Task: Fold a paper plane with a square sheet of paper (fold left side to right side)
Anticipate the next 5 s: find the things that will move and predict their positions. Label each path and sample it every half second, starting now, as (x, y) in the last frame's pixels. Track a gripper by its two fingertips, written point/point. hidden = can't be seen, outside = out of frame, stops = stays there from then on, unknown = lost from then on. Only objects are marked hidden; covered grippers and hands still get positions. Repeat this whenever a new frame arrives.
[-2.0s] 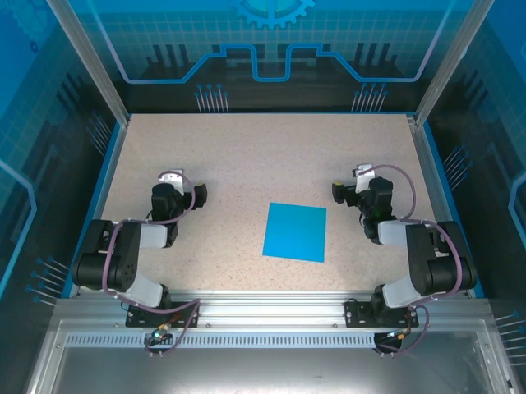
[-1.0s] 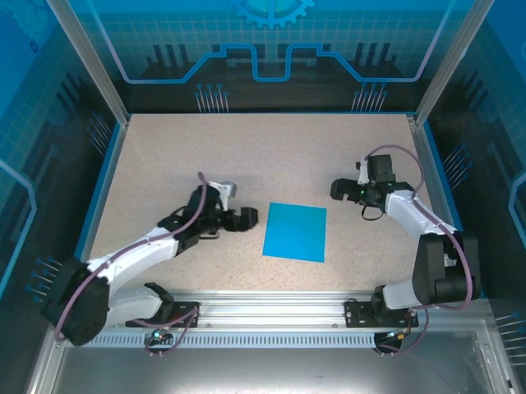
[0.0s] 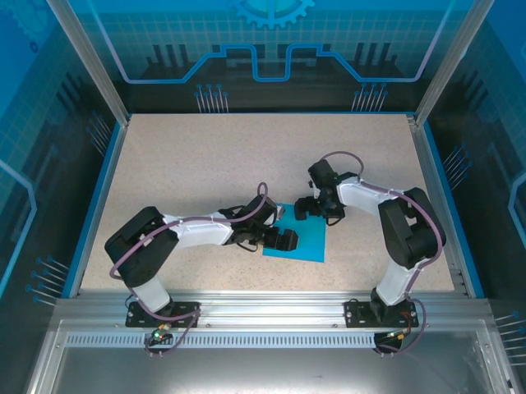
blue paper sheet: (295, 231) (294, 231) (292, 230) (292, 227) (305, 194) (298, 187) (294, 188) (288, 194) (282, 201) (276, 208) (280, 207)
robot's left gripper: (270, 241)/(294, 245) (270, 241)/(294, 244) (269, 241)/(293, 244) (247, 212)/(270, 210) (236, 194)/(253, 200) (252, 184)/(261, 200) (270, 194)/(270, 196) (268, 204)/(268, 204) (261, 211)/(262, 211) (257, 210)/(257, 210) (258, 205)/(267, 204)
robot's right gripper: (301, 216)/(327, 215) (297, 221)/(322, 219) (297, 229)/(308, 229) (298, 224)/(302, 224) (306, 194)/(308, 193) (308, 186)/(308, 182) (303, 191)/(303, 187) (313, 181)/(330, 177) (309, 198)/(321, 200) (294, 203)/(299, 204) (293, 207)/(298, 208)

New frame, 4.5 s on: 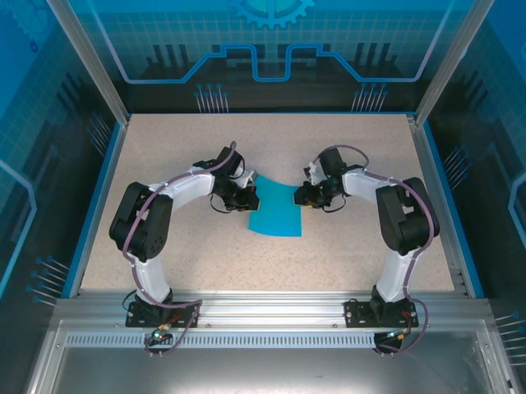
blue paper sheet: (276, 208) (280, 207) (284, 206) stops
robot's left gripper: (257, 210)/(257, 210) (258, 205)/(268, 203) (274, 208)/(286, 204) (277, 207)/(286, 205) (278, 209)/(286, 206) (271, 206)/(283, 203) (267, 212)/(280, 209) stops
robot's right gripper: (294, 203)/(299, 204) (293, 207)/(298, 208) (292, 206)/(297, 208) (296, 191)/(303, 196) (287, 195)/(293, 199) (292, 197)/(292, 197) (301, 203)/(301, 203) (301, 205)/(302, 205) (306, 199)/(315, 202) (313, 202)/(321, 205) (313, 203)/(320, 205)

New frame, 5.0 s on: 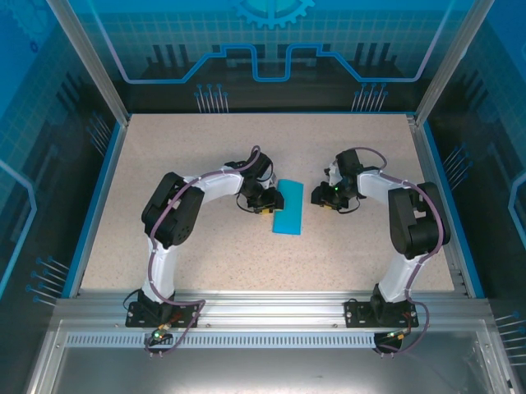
robot's left gripper: (271, 212)/(281, 210) (271, 212)/(281, 210) (271, 212)/(281, 210) (270, 212)/(281, 210) (271, 199)/(282, 197) (281, 210)/(289, 208) (274, 212)/(282, 210) (269, 207)/(276, 205) (284, 206)/(290, 204) (280, 206)/(287, 204) (266, 202)/(273, 200)
robot's right gripper: (313, 203)/(320, 205) (307, 203)/(309, 203) (296, 209)/(297, 210) stops

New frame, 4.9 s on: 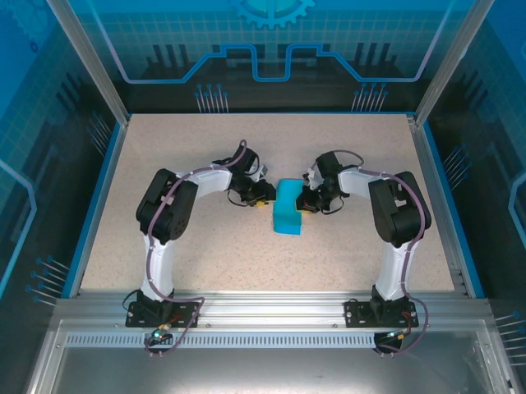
robot's left gripper: (267, 203)/(274, 200) (283, 195)/(290, 193) (283, 196)/(290, 194) (281, 188)/(289, 186) (272, 175)/(280, 172) (277, 181)/(285, 177) (285, 202)/(292, 199) (285, 203)/(293, 200) (285, 204)/(293, 201) (285, 210)/(294, 207) (285, 211)/(293, 209)
robot's right gripper: (297, 211)/(298, 211) (297, 210)/(298, 211) (297, 211)/(298, 211) (297, 211)/(298, 211) (297, 211)/(298, 211) (297, 211)/(298, 211) (297, 210)/(298, 210) (304, 195)/(305, 195) (294, 193)/(295, 194) stops

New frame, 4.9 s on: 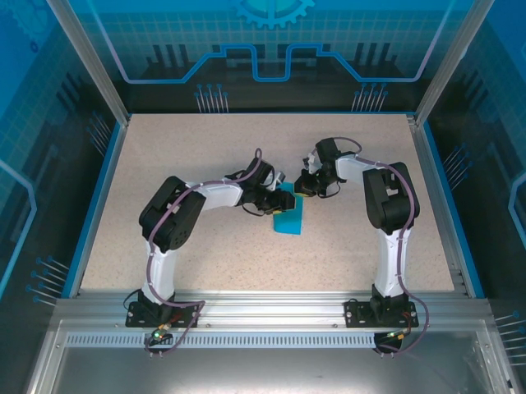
robot's left gripper: (285, 210)/(294, 208) (281, 218)/(289, 217) (280, 234)/(288, 234) (277, 237)/(286, 238) (280, 221)/(289, 221) (276, 239)/(285, 241) (269, 223)/(281, 226) (264, 211)/(277, 214) stops
robot's right gripper: (295, 194)/(295, 194) (294, 195)/(295, 195) (294, 195)/(295, 195) (295, 196)/(295, 196) (295, 196)/(295, 196) (294, 196)/(295, 196) (298, 188)/(309, 190) (297, 220)/(308, 224) (294, 228)/(304, 231) stops

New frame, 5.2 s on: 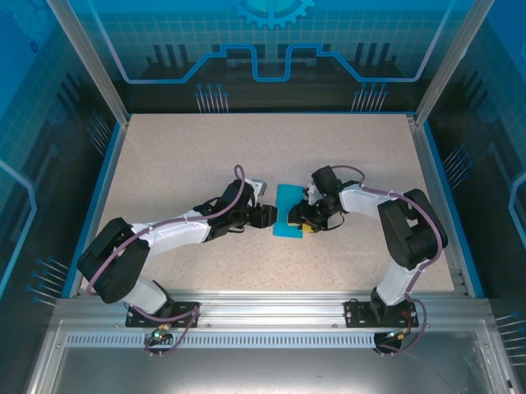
robot's left gripper: (262, 211)/(275, 213) (266, 216)/(278, 218) (278, 221)/(289, 222) (275, 226)/(285, 227) (274, 226)/(285, 227) (274, 226)/(285, 227) (274, 223)/(287, 224) (270, 220)/(285, 228) (285, 222)/(301, 236) (287, 222)/(302, 236) (289, 225)/(295, 231)
robot's right gripper: (289, 224)/(299, 228) (297, 205)/(308, 209) (300, 204)/(312, 208) (299, 206)/(312, 211) (294, 202)/(306, 207) (292, 193)/(304, 197) (290, 197)/(300, 201) (288, 199)/(297, 205) stops

